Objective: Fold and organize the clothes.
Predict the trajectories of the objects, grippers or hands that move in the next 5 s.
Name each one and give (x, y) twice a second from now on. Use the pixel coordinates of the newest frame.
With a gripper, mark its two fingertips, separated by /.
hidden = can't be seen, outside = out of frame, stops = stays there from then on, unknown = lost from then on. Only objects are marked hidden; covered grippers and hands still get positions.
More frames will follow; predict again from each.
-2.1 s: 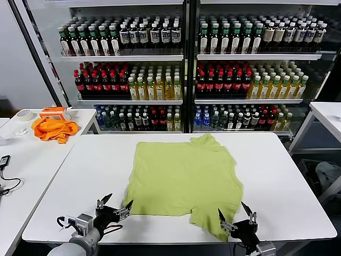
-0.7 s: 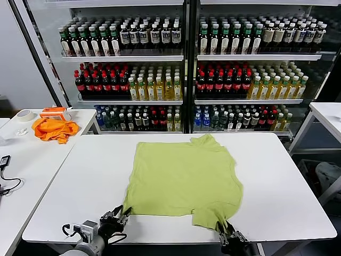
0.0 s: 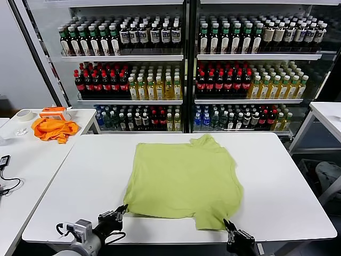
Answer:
lime green T-shirt: (185, 182) (184, 190) (183, 185) (182, 179) (182, 177) (182, 177) (182, 177) (182, 177) (181, 182) (180, 192) (179, 196)
robot's left gripper: (126, 205)/(127, 206) (120, 209)/(121, 209) (123, 186)/(124, 187) (129, 179)/(130, 180) (132, 177)/(134, 177) (124, 174)/(134, 177) (120, 182)/(137, 187) (125, 191)/(134, 194) (128, 198)/(129, 198) (122, 211)/(123, 211) (115, 203)/(124, 206)
robot's right gripper: (227, 225)/(225, 225) (230, 220)/(229, 220) (227, 199)/(226, 200) (225, 192)/(223, 192) (224, 190)/(222, 190) (237, 189)/(224, 189) (247, 202)/(226, 203) (241, 205)/(231, 205) (240, 209)/(238, 209) (238, 222)/(237, 222) (253, 213)/(239, 214)

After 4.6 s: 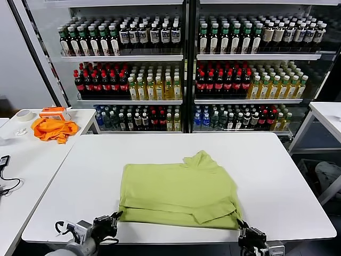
lime green T-shirt: (180, 194) (179, 196) (178, 196) (178, 196) (178, 196) (178, 196) (178, 196) (178, 196) (178, 197) (178, 202) (177, 205)
robot's left gripper: (121, 213)/(122, 213) (114, 198)/(126, 203) (110, 174)/(130, 182) (116, 161)/(134, 166) (116, 161)/(133, 166) (118, 164)/(132, 167) (126, 167)/(131, 168) (129, 165)/(130, 165) (129, 167)/(130, 168) (126, 180)/(127, 180) (125, 188)/(126, 188)
robot's right gripper: (239, 223)/(237, 224) (255, 207)/(239, 208) (246, 174)/(224, 176) (225, 153)/(206, 155) (214, 151)/(197, 153) (209, 153)/(195, 154) (202, 155)/(197, 156) (206, 149)/(204, 149) (213, 162)/(212, 163) (217, 178)/(216, 178) (219, 186)/(217, 186)

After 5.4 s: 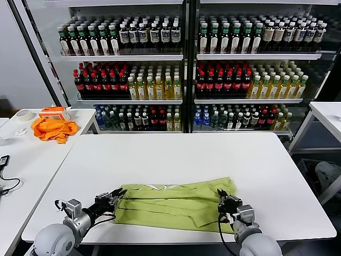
lime green T-shirt: (177, 205) (177, 205) (177, 205) (178, 205) (164, 204) (147, 202) (136, 201) (144, 201) stops
robot's left gripper: (123, 187)/(128, 189) (119, 188)/(135, 191) (119, 195)/(134, 195) (129, 198)/(133, 198) (115, 191)/(117, 191) (70, 178)/(72, 178) (115, 180)/(116, 180) (146, 182)/(147, 183) (159, 180)/(163, 181) (138, 174)/(154, 175) (112, 188)/(132, 191)
robot's right gripper: (222, 192)/(217, 193) (234, 195)/(216, 199) (240, 199)/(218, 203) (240, 200)/(217, 205) (240, 198)/(218, 202) (243, 194)/(220, 199) (247, 194)/(224, 199) stops

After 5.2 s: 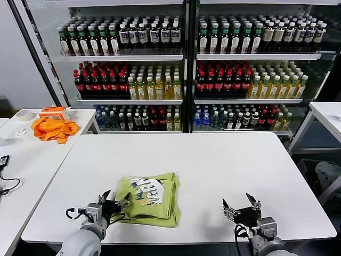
lime green T-shirt: (146, 201) (139, 200) (132, 199) (95, 191) (110, 187) (131, 187) (124, 188) (109, 190) (110, 194) (126, 196) (131, 197)
robot's left gripper: (111, 190)/(130, 193) (122, 194)/(128, 195) (107, 185)/(108, 185) (66, 162)/(68, 163) (130, 167)/(131, 168) (158, 163)/(160, 164) (102, 148)/(103, 148) (78, 149)/(80, 150) (138, 172)/(139, 173) (167, 174)/(177, 180) (127, 155)/(149, 165)
robot's right gripper: (246, 196)/(223, 201) (246, 196)/(223, 201) (244, 196)/(222, 201) (245, 196)/(222, 201) (249, 197)/(226, 201) (251, 195)/(228, 200) (248, 193)/(225, 198) (247, 194)/(225, 199) (249, 193)/(226, 199) (246, 191)/(223, 196) (209, 189)/(188, 193)

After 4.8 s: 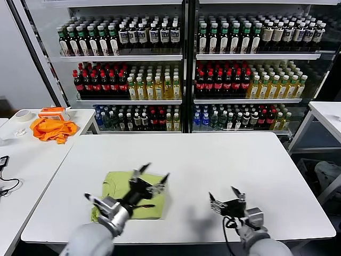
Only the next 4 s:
lime green T-shirt: (131, 197) (131, 197) (131, 197) (138, 195) (155, 190) (169, 189) (182, 189) stops
robot's left gripper: (152, 163)/(169, 172) (106, 152)/(130, 162) (96, 155)/(120, 164) (94, 157)/(119, 166) (93, 156)/(119, 165) (101, 159)/(125, 168) (107, 159)/(130, 169) (116, 155)/(138, 164) (118, 149)/(139, 157)
robot's right gripper: (230, 189)/(208, 194) (179, 191)/(159, 195) (162, 196)/(147, 198) (156, 196)/(153, 196) (175, 178)/(173, 178) (202, 182)/(200, 182) (218, 185)/(210, 186) (249, 163)/(228, 165) (260, 153)/(237, 157)

